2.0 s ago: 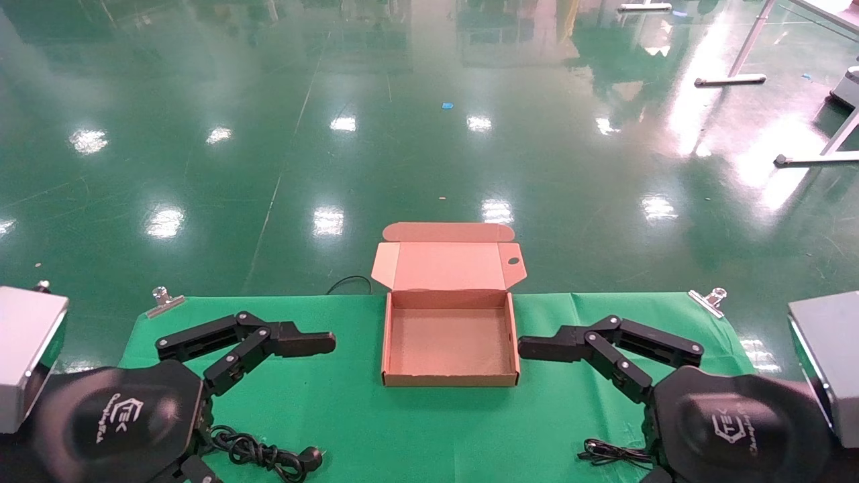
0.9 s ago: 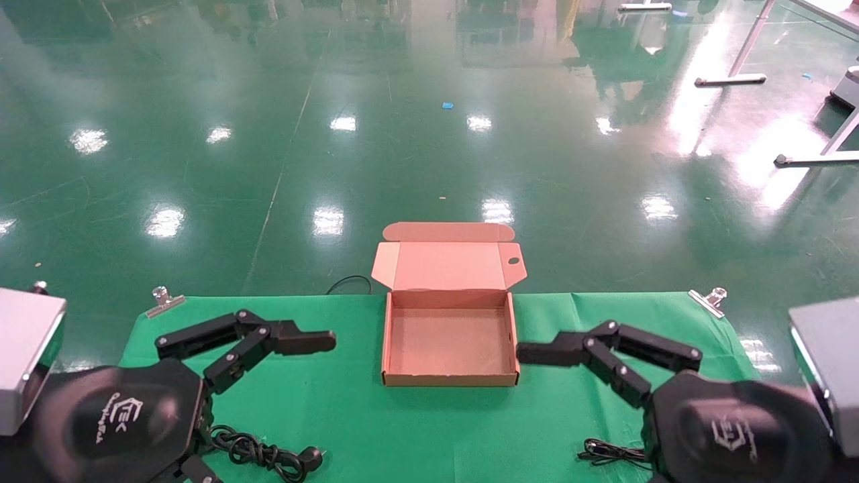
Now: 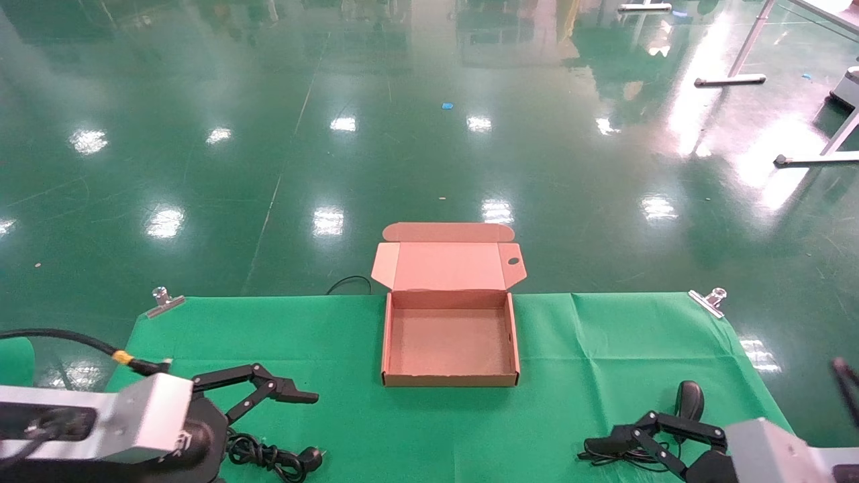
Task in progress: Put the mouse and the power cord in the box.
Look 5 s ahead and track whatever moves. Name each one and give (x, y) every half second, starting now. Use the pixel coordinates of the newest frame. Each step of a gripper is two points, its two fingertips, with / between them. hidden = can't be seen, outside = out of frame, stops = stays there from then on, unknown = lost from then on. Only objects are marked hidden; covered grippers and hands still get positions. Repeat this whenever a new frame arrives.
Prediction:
black wired mouse: (687, 409) (687, 409) (687, 409) (687, 409) (687, 409) (687, 409) (687, 408) (688, 403) (680, 393) (584, 346) (466, 290)
black bundled power cord: (262, 455) (262, 455) (262, 455) (262, 455) (262, 455) (262, 455) (265, 455) (270, 447) (286, 434) (317, 286) (350, 105)
robot's left gripper: outside/(309, 406) outside/(305, 414) (264, 469)/(278, 411) (241, 466)/(253, 411) (241, 474)/(254, 418) (240, 473)/(253, 419) (245, 467)/(255, 424) (250, 455)/(255, 436) (264, 444)/(265, 435) (312, 323)/(309, 316) (337, 165)/(331, 159)
robot's right gripper: outside/(590, 467) outside/(646, 479) outside/(678, 443) outside/(656, 435) outside/(645, 432) outside/(646, 435) outside/(647, 441) (657, 471)/(649, 453) (653, 437)/(651, 432) (613, 315)/(612, 311) (490, 283)/(490, 280)

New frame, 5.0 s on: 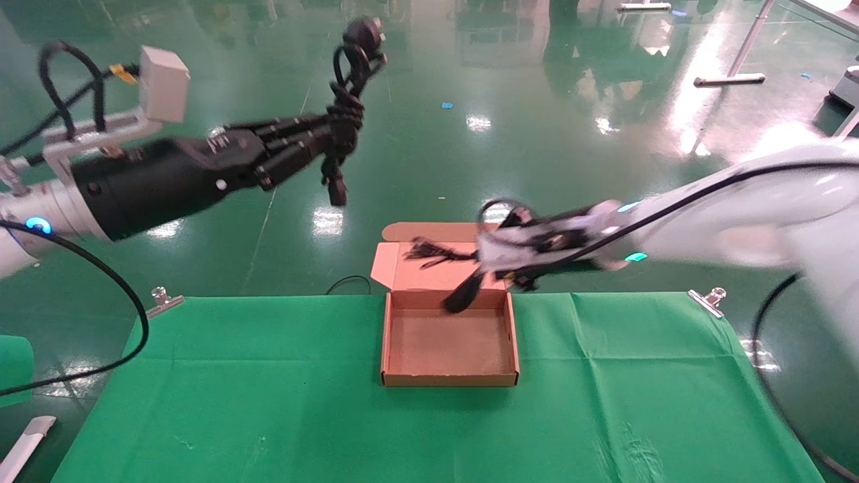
black wired mouse: (466, 290) (477, 304) (489, 318) (482, 319) (475, 323) stops
black bundled power cord: (350, 105) (332, 140) (314, 174) (341, 218) (410, 272) (475, 330) (468, 337) (463, 342) (458, 347) stops
robot's left gripper: (337, 165)/(331, 159) (284, 171)/(279, 165) (302, 200)/(297, 193) (318, 225)/(314, 216) (404, 275)/(403, 266) (454, 333)/(453, 324) (450, 313)/(449, 305) (451, 299)/(449, 289) (455, 318)/(448, 296) (446, 336)/(429, 293) (412, 356)/(392, 293)
robot's right gripper: (490, 283)/(490, 280) (441, 314)/(441, 311) (461, 335)/(461, 332) (462, 328)/(464, 320) (539, 293)/(544, 268) (634, 280)/(641, 232) (646, 285)/(653, 230) (646, 286)/(654, 230) (604, 302)/(615, 245) (553, 327)/(567, 267) (525, 365)/(540, 293)

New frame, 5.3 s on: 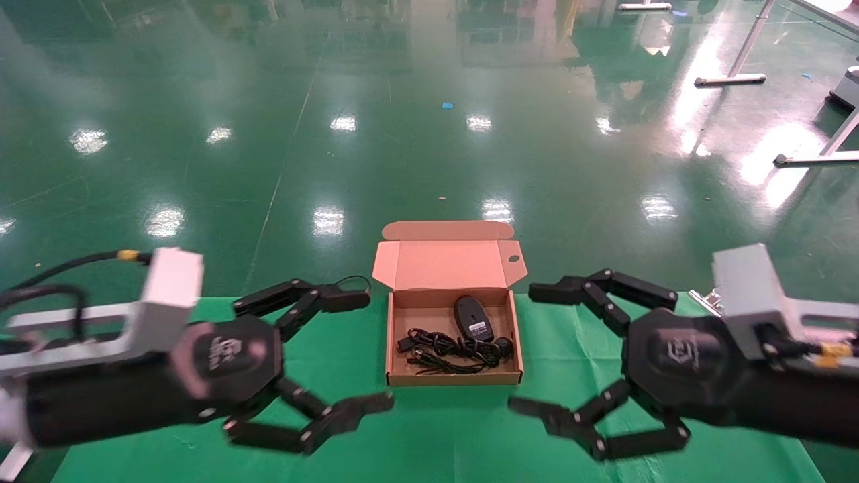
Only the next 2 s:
robot's left gripper: (379, 387)/(364, 307) outside/(321, 359) outside/(318, 363) outside/(320, 360) (317, 482)/(321, 359)
robot's right gripper: (520, 406)/(531, 319) outside/(527, 384) outside/(528, 389) outside/(528, 384) outside/(527, 383)

